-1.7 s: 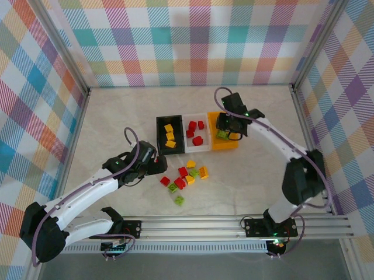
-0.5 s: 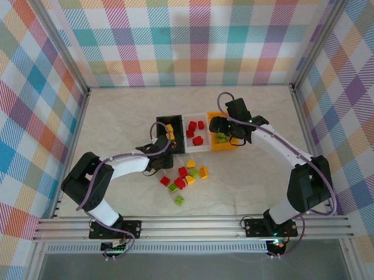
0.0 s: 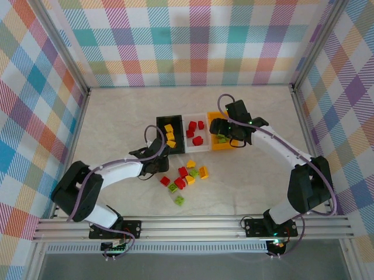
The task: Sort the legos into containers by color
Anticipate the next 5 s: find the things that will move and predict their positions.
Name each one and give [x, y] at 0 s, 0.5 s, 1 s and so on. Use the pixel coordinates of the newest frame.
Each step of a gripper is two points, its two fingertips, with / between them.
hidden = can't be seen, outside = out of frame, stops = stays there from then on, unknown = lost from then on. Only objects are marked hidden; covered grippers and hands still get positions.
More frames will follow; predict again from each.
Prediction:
red lego brick: [165, 181] [165, 181] [165, 181] [165, 181] [165, 181] [163, 182] [170, 166] [188, 141] [201, 132] [200, 135] [200, 136]
robot's left gripper: [154, 164]/[164, 164] [178, 136]/[187, 135] [188, 122]/[202, 122] [171, 143]/[188, 141] [157, 175]/[173, 173] [157, 180]/[168, 180] [159, 177]/[165, 177] [189, 130]/[195, 130] [186, 113]/[203, 112] [164, 135]/[183, 133] [144, 167]/[164, 163]
robot's right gripper: [214, 128]/[231, 132] [220, 137]/[237, 142] [222, 141]/[240, 146] [222, 142]/[240, 147] [222, 143]/[240, 148] [224, 141]/[241, 147] [224, 142]/[242, 147] [224, 146]/[242, 151] [207, 165]/[223, 166] [201, 173]/[213, 172] [202, 170]/[208, 170]

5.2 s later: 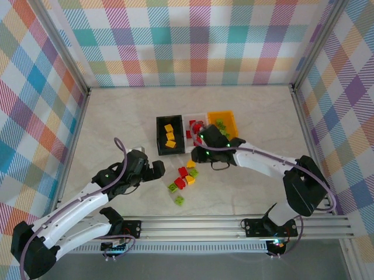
green lego brick: [173, 187] [173, 187] [173, 187] hidden hidden hidden [217, 131] [216, 130] [216, 129] [216, 129] hidden
robot's left gripper: [141, 171]/[161, 167] [142, 175]/[162, 172] [156, 179]/[174, 179] [165, 185]/[180, 188] [166, 185]/[175, 188] [188, 157]/[195, 159] [215, 124]/[223, 125] [198, 124]/[217, 125] [151, 158]/[172, 156] [139, 168]/[161, 164] [140, 169]/[162, 167]
robot's right gripper: [194, 157]/[199, 156] [163, 131]/[170, 131] [169, 129]/[184, 128] [191, 136]/[208, 136] [198, 135]/[215, 136] [212, 141]/[229, 144] [220, 149]/[238, 153] [210, 157]/[227, 158] [188, 157]/[205, 157] [185, 161]/[197, 162] [190, 165]/[197, 165]

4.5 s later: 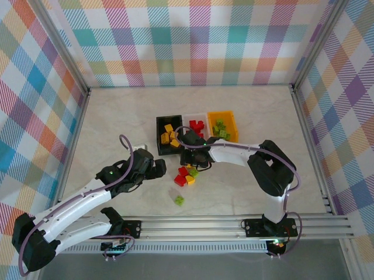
yellow lego brick: [189, 164] hidden hidden hidden [167, 134] [167, 134] [167, 134] [167, 134] [167, 134] hidden hidden
red lego brick: [180, 180] [180, 180] [180, 180] [180, 180] [180, 180] [177, 182] [174, 183] hidden hidden hidden [196, 134]
robot's left gripper: [139, 168]/[161, 164] [140, 169]/[162, 167] [141, 170]/[163, 168] [145, 170]/[166, 169] [162, 173]/[180, 175] [159, 176]/[174, 177] [161, 179]/[179, 181] [170, 182]/[177, 183] [182, 147]/[190, 148] [189, 128]/[203, 128] [161, 138]/[182, 136]
robot's right gripper: [185, 161]/[197, 162] [190, 165]/[197, 165] [179, 142]/[185, 142] [161, 125]/[174, 125] [177, 126]/[193, 128] [194, 132]/[210, 135] [197, 133]/[213, 136] [202, 132]/[219, 137] [211, 139]/[228, 144] [215, 147]/[233, 151] [192, 161]/[209, 159]

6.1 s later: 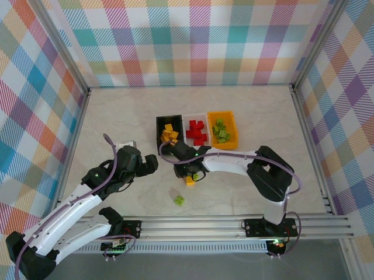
green lego brick: [179, 200] [179, 200] [179, 200] hidden hidden hidden hidden hidden [226, 130] stops
green lego brick: [194, 176] [194, 176] [194, 176] [194, 176] [194, 176] [194, 176] [194, 176] [194, 176] [195, 177] [202, 183] [207, 185]
robot's left gripper: [132, 165]/[153, 160] [150, 177]/[169, 176] [163, 192]/[181, 198] [171, 198]/[183, 205] [177, 191]/[183, 194] [210, 123]/[216, 124] [219, 118]/[232, 121] [187, 127]/[207, 130] [144, 164]/[165, 163] [137, 164]/[158, 162] [135, 166]/[157, 164]
robot's right gripper: [179, 171]/[185, 169] [191, 129]/[197, 129] [187, 126]/[203, 127] [199, 139]/[216, 140] [208, 147]/[225, 149] [216, 158]/[234, 161] [216, 158]/[234, 161] [207, 165]/[224, 167] [189, 167]/[204, 168] [201, 179]/[211, 180] [201, 185]/[215, 185]

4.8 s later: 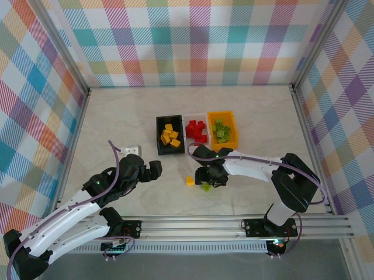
green lego brick: [206, 187] [209, 182] [211, 178] hidden hidden hidden hidden [225, 122] stops
yellow lego brick: [190, 181] [190, 181] [190, 181] [190, 181] [190, 181] hidden hidden hidden hidden hidden [167, 145]
robot's left gripper: [136, 166]/[157, 164] [135, 167]/[157, 164] [136, 168]/[157, 165] [136, 166]/[158, 164] [168, 173]/[188, 177] [186, 179]/[195, 182] [178, 168]/[184, 169] [163, 133]/[177, 131] [139, 117]/[161, 112] [111, 133]/[132, 129] [114, 146]/[133, 143]
robot's right gripper: [200, 182]/[216, 183] [206, 187]/[214, 187] [213, 149]/[220, 150] [217, 120]/[228, 122] [218, 125]/[236, 128] [222, 127]/[240, 130] [222, 127]/[240, 131] [224, 132]/[242, 136] [230, 133]/[250, 139] [242, 131]/[261, 141] [240, 135]/[261, 141]

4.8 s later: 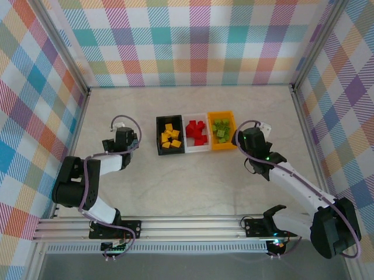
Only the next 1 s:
robot's right gripper: [240, 134]/[260, 142] [256, 127]/[278, 132] [251, 136]/[271, 138]

